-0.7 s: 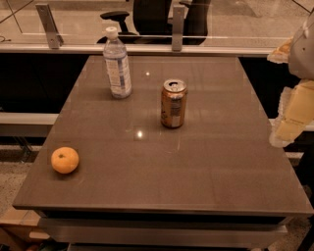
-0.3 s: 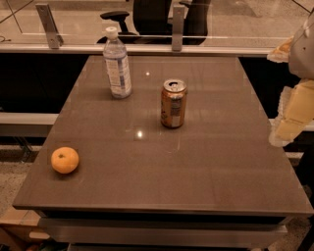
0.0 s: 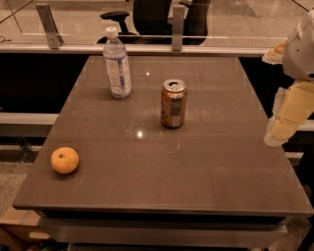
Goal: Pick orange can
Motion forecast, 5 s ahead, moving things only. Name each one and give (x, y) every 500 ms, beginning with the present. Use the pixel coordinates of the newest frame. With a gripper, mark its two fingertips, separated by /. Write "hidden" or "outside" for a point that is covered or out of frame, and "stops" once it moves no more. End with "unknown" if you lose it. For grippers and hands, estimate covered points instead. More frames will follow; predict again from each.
robot gripper: (270, 142)/(263, 59) (262, 140)/(257, 65) (259, 139)/(254, 68) (256, 140)/(251, 70) (246, 143)/(239, 76) (234, 143)/(226, 78) (220, 139)/(212, 75) (205, 135)/(198, 74) (190, 131)/(184, 73) (179, 125)/(172, 66) (172, 120)/(163, 67)

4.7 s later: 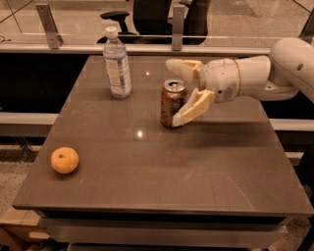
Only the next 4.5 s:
orange can: (174, 103) (172, 103) (170, 102) (169, 101) (169, 101) (173, 101) (177, 98) (183, 91) (191, 81) (196, 74)
robot gripper: (176, 122)/(167, 64) (170, 120)/(161, 68) (164, 118)/(156, 72) (159, 115)/(152, 76) (157, 112)/(153, 79) (160, 108)/(155, 83) (163, 104)/(158, 80) (169, 97)/(164, 73) (177, 87)/(171, 63) (183, 80)/(177, 55)

